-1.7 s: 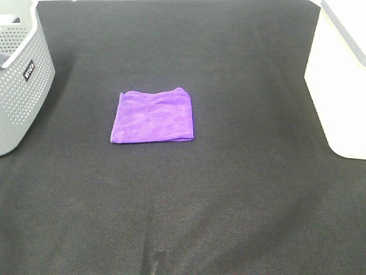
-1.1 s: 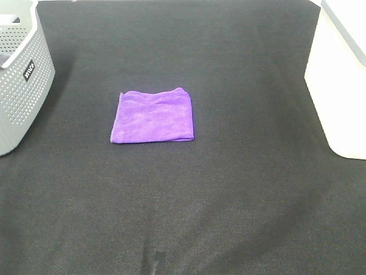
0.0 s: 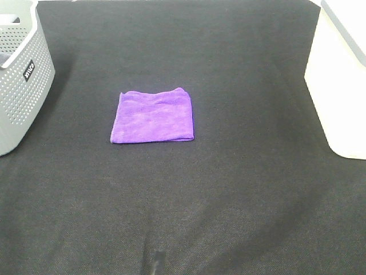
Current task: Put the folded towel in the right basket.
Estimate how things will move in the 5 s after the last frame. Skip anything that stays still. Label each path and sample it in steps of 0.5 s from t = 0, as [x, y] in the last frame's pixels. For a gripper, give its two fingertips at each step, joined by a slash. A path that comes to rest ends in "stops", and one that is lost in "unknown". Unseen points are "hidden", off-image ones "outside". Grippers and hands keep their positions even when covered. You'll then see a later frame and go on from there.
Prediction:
black robot gripper: outside outside outside outside outside [213, 30]/[266, 44] [192, 67]/[236, 83] [171, 103]/[205, 121] [169, 99]/[200, 118] [166, 105]/[189, 117] [163, 113]/[178, 116]

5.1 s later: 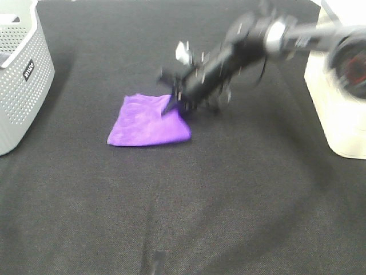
folded purple towel: [149, 121] [281, 46] [362, 17] [365, 45] hidden hidden hidden hidden hidden hidden hidden

